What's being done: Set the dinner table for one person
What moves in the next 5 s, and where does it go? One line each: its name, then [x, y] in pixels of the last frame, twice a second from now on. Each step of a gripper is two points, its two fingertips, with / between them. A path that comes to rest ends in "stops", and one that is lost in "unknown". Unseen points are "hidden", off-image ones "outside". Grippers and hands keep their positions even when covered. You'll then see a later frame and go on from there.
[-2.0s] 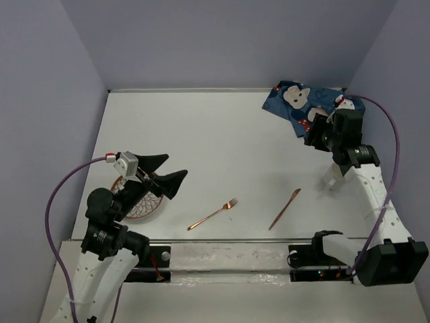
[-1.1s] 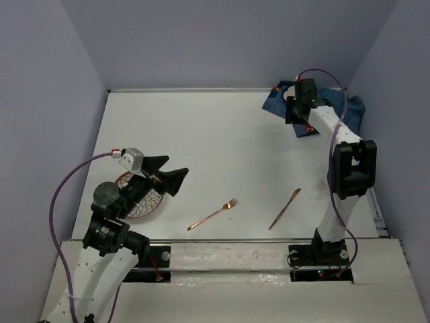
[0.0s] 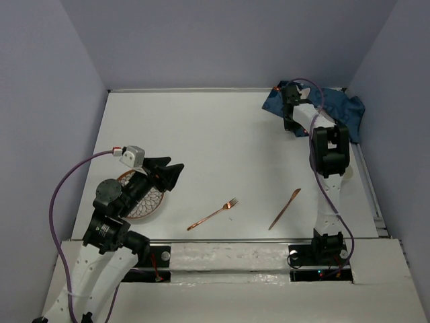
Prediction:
blue cartoon placemat: [316, 110] [291, 134] [282, 139] [282, 139] [282, 139] [282, 139] [282, 139] [282, 139] [282, 139] [280, 140] [260, 138]
robot's left gripper: [171, 157]/[183, 163] [171, 156]/[179, 159] [174, 155]/[181, 155] [184, 156]/[190, 155] [199, 158]/[206, 157] [221, 136]/[228, 137] [225, 137]/[233, 138] [221, 136]/[231, 137] [225, 136]/[229, 136] [224, 136]/[224, 136] [188, 82]/[188, 82]
robot's right gripper: [295, 131]/[295, 131] [252, 142]/[252, 142] [256, 175]/[268, 172] [253, 174]/[261, 171] [259, 163]/[259, 163] [264, 157]/[264, 157] [265, 159]/[265, 159] [265, 159]/[265, 159] [265, 159]/[265, 159] [268, 156]/[268, 156] [291, 116]/[291, 116]

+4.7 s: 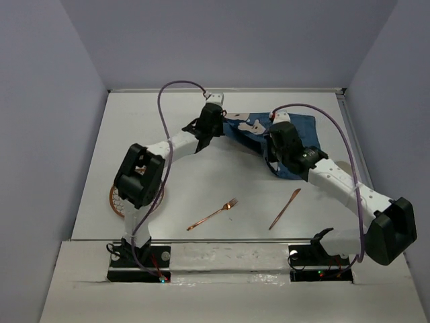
blue cartoon placemat: [275, 140] [252, 137] [235, 120] [232, 77] [228, 119] [227, 140] [228, 142] [228, 142] [228, 142] [228, 142] [227, 148]
robot's left gripper: [219, 124]/[219, 124] [175, 81]/[175, 81] [152, 66]/[152, 66] [146, 46]/[146, 46] [159, 138]/[159, 138] [160, 158]/[163, 156] [156, 150]/[163, 147] [177, 139]/[185, 136] [174, 120]/[181, 117] [177, 131]/[185, 128] [177, 133]/[184, 130]
robot's right gripper: [270, 149]/[270, 149] [299, 106]/[299, 106] [315, 75]/[315, 75] [319, 54]/[319, 54] [300, 144]/[300, 144] [299, 157]/[307, 159] [289, 155]/[299, 157] [228, 159]/[238, 155] [202, 161]/[209, 156] [203, 163]/[203, 163] [201, 184]/[201, 184]

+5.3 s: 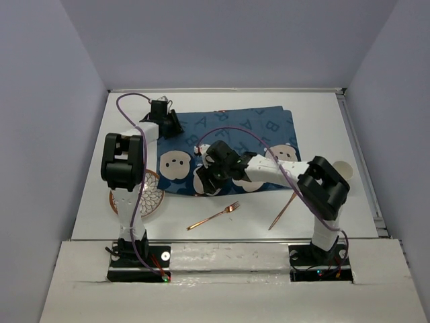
blue cartoon placemat: [227, 151] [227, 151] [230, 145] [230, 142] stops
flower-patterned plate: [137, 194] [137, 194] [137, 194] [137, 194] [137, 194] [137, 194] [137, 194] [137, 194] [137, 194] [148, 191] [205, 139]
robot's left gripper: [176, 133]/[183, 130] [173, 112]/[184, 106] [164, 109]/[180, 108] [157, 126]/[178, 126] [153, 133]/[175, 134] [152, 133]/[174, 134] [152, 133]/[174, 134] [148, 133]/[170, 134] [141, 133]/[164, 133] [138, 133]/[161, 132] [136, 133]/[159, 132]
robot's right gripper: [204, 191]/[212, 184] [228, 152]/[228, 152] [238, 132]/[238, 132] [241, 129]/[245, 129] [238, 155]/[240, 154] [200, 156]/[200, 156] [197, 145]/[198, 145] [175, 161]/[191, 160] [155, 192]/[165, 191] [165, 191]/[165, 191] [227, 132]/[227, 132]

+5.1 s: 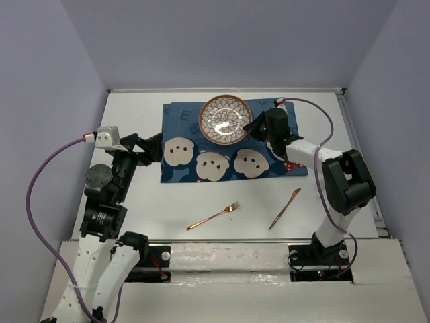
flower-patterned plate: [225, 120] [230, 133] stops
white mug: [339, 175] hidden hidden hidden hidden [339, 175] [320, 149] [293, 119] [285, 113] stops
robot's left gripper: [137, 133]/[161, 133] [140, 133]/[164, 133] [141, 133]/[164, 134] [153, 136]/[175, 141] [164, 145]/[185, 157] [165, 147]/[186, 159] [166, 147]/[186, 159] [164, 145]/[186, 155] [168, 145]/[189, 154] [184, 150]/[201, 158] [208, 189]/[220, 195]
robot's right gripper: [242, 128]/[242, 128] [248, 140]/[248, 140] [242, 134]/[252, 142] [290, 120]/[304, 129] [330, 150]/[345, 162] [330, 165]/[336, 169] [326, 151]/[327, 151] [286, 109]/[288, 109] [277, 109]/[279, 109] [268, 105]/[287, 104] [257, 134]/[276, 135]

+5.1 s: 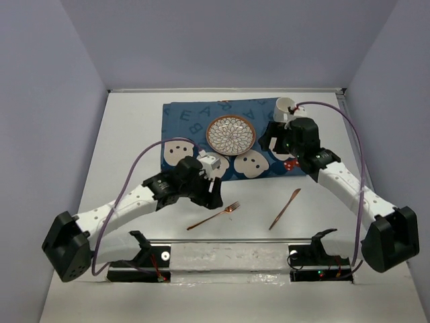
copper fork: [215, 215] [215, 215] [215, 215] [212, 202] [207, 174] [201, 144] [195, 143] [190, 142] stops
robot's left gripper: [209, 197]/[222, 203] [204, 213]/[219, 219] [212, 211]/[218, 214] [220, 211]/[220, 211] [209, 192]/[209, 192] [201, 139]/[201, 139] [190, 133]/[190, 133] [189, 136]/[190, 136] [180, 138]/[197, 137] [190, 120]/[213, 126] [176, 158]/[196, 167]
robot's right gripper: [259, 139]/[278, 140] [261, 146]/[279, 146] [262, 146]/[279, 145] [265, 143]/[282, 143] [266, 143]/[283, 142] [265, 145]/[281, 144] [262, 148]/[278, 147] [261, 151]/[277, 150] [268, 154]/[287, 156] [283, 179]/[301, 188] [280, 201]/[291, 208]

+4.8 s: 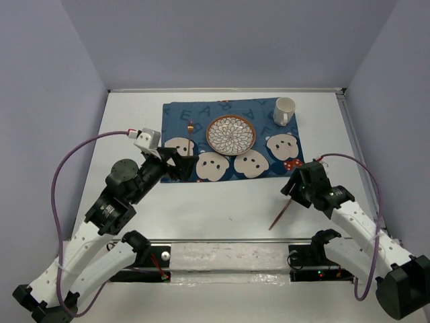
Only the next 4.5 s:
copper knife: [285, 209] [285, 209] [284, 206] [273, 178] [266, 147] [266, 138] stops
robot's left gripper: [177, 149]/[198, 156] [174, 158]/[194, 169] [176, 159]/[195, 171] [175, 158]/[195, 169] [169, 154]/[190, 161] [167, 153]/[189, 159] [168, 153]/[189, 159] [168, 152]/[190, 158] [156, 149]/[179, 152] [145, 146]/[169, 149]
robot's right gripper: [282, 191]/[294, 198] [278, 208]/[289, 215] [280, 213]/[280, 213] [273, 173]/[273, 173] [265, 147]/[265, 147] [266, 140]/[266, 140] [270, 141]/[270, 141] [266, 143]/[275, 142] [260, 130]/[272, 130] [271, 144]/[289, 139]

